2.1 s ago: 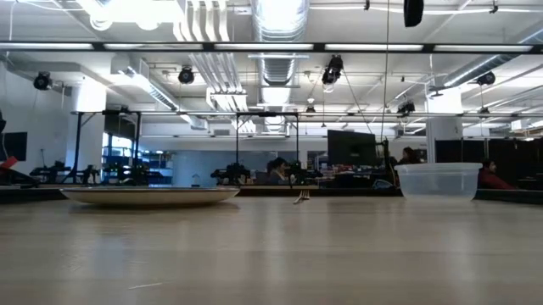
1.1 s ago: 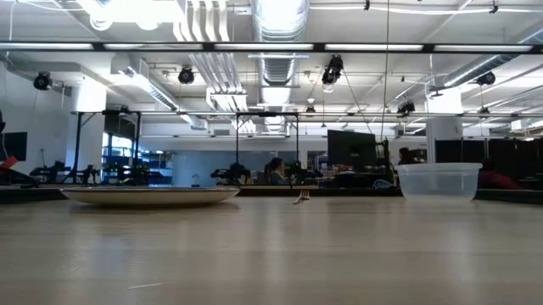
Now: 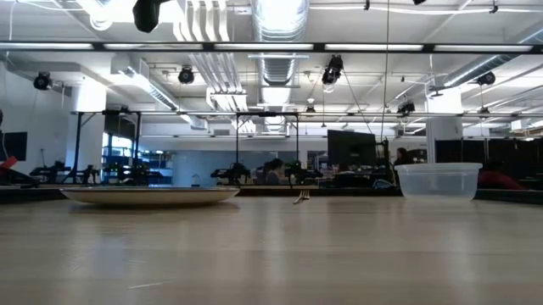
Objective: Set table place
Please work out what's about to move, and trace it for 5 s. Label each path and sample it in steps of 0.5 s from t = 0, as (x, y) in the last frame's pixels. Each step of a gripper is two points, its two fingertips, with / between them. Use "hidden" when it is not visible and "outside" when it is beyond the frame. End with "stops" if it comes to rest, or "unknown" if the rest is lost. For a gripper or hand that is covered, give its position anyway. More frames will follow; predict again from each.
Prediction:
ceramic plate with brown rim: (150, 197) (150, 197) (150, 197) (150, 197) (150, 197) (150, 197) (150, 197) (163, 198) (201, 201) (215, 202) (215, 202)
robot's left gripper: outside (212, 1)/(212, 1) (202, 42)/(202, 42) (152, 117)/(152, 117) (135, 161)/(135, 161) (131, 179)/(131, 179) (127, 191)/(127, 191) (137, 193)/(137, 193) (169, 189)/(169, 189) (198, 177)/(198, 177) (200, 185)/(200, 185)
robot's right gripper: outside (404, 62)/(407, 63) (405, 106)/(414, 105) (360, 110)/(369, 114) (361, 104)/(368, 109) (359, 105)/(365, 109) (359, 106)/(364, 109) (359, 106)/(363, 108) (360, 107)/(364, 109) (370, 110)/(373, 112) (367, 109)/(371, 111)

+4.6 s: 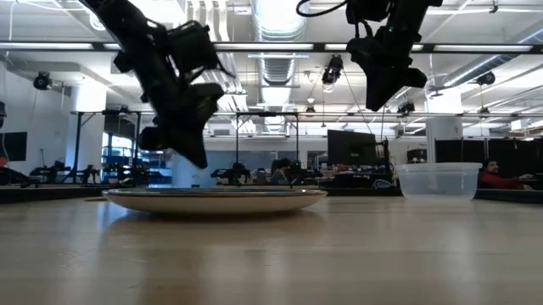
ceramic plate with brown rim: (215, 202) (215, 202) (226, 204) (237, 206) (239, 207) (239, 207) (239, 207) (239, 207) (239, 207) (239, 207) (261, 207)
clear plastic container: (439, 181) (439, 181) (439, 181) (439, 181) (439, 181) (440, 181) (440, 181) (422, 171) (372, 132) (339, 125) (332, 126)
robot's left gripper: (205, 168)/(205, 168) (200, 192)/(200, 192) (217, 195)/(217, 195) (240, 182)/(240, 182) (252, 131)/(252, 131) (251, 100)/(251, 100) (251, 100)/(251, 100) (238, 114)/(238, 114) (169, 149)/(169, 149) (124, 172)/(124, 172) (132, 213)/(132, 213)
robot's right gripper: (369, 110)/(373, 111) (367, 109)/(371, 111) (370, 111)/(373, 112) (376, 118)/(379, 120) (422, 145)/(429, 144) (422, 167)/(432, 163) (429, 180)/(437, 177) (430, 175)/(431, 175) (370, 110)/(370, 111) (337, 109)/(337, 110) (341, 108)/(341, 109)

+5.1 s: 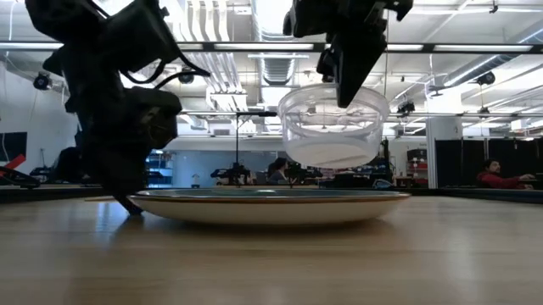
ceramic plate with brown rim: (269, 207) (309, 207) (314, 208) stops
clear plastic container: (333, 125) (345, 126) (327, 126) (323, 154) (321, 165) stops
robot's left gripper: (140, 215)/(140, 215) (172, 197)/(172, 197) (170, 157)/(170, 157) (188, 71)/(188, 71) (177, 92)/(177, 92) (156, 91)/(156, 91) (153, 90)/(153, 90) (153, 102)/(153, 102) (156, 105)/(156, 105) stops
robot's right gripper: (344, 106)/(343, 107) (363, 100)/(362, 102) (350, 96)/(348, 98) (347, 124)/(341, 127) (304, 62)/(303, 73) (300, 122)/(308, 127) (299, 182)/(310, 184) (297, 191)/(308, 190) (300, 199)/(307, 198) (311, 200)/(311, 200) (362, 175)/(362, 175)

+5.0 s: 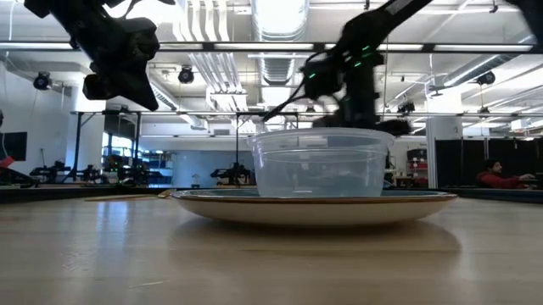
gold fork: hidden (440, 179) (456, 191) (472, 204) (470, 213) stops
robot's left gripper: (156, 108)/(156, 108) (159, 114)/(159, 114) (159, 117)/(159, 117) (158, 123)/(158, 123) (166, 116)/(166, 116) (148, 150)/(148, 150) (151, 187)/(151, 187) (151, 188)/(151, 188) (144, 176)/(148, 176) (146, 174)/(150, 174) (136, 187)/(141, 187)
robot's right gripper: (362, 175)/(362, 175) (428, 182)/(429, 182) (453, 197)/(454, 197) (443, 209)/(443, 209) (423, 194)/(442, 198) (387, 130)/(406, 138) (387, 118)/(405, 127) (388, 119)/(405, 128) (386, 123)/(403, 131) stops

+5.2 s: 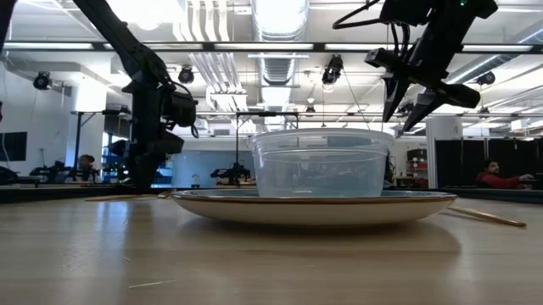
gold spoon: (132, 197) (132, 197) (132, 197) (132, 197) (152, 171) (176, 141) (203, 118) (232, 104) (257, 97) (264, 109) (264, 111)
robot's left gripper: (139, 191)/(144, 192) (150, 192)/(156, 192) (143, 197)/(148, 197) (142, 201)/(145, 201) (145, 201)/(145, 201) (172, 155)/(172, 155) (225, 118)/(225, 118) (251, 101)/(251, 101) (280, 105)/(280, 105) (291, 112)/(291, 112) (291, 113)/(291, 113)
robot's right gripper: (386, 123)/(402, 131) (386, 124)/(402, 131) (386, 123)/(402, 131) (386, 123)/(402, 131) (386, 123)/(402, 131) (386, 123)/(402, 131) (352, 98)/(366, 111) (357, 76)/(373, 93) (362, 56)/(377, 78) (347, 70)/(364, 94) (329, 80)/(346, 104)

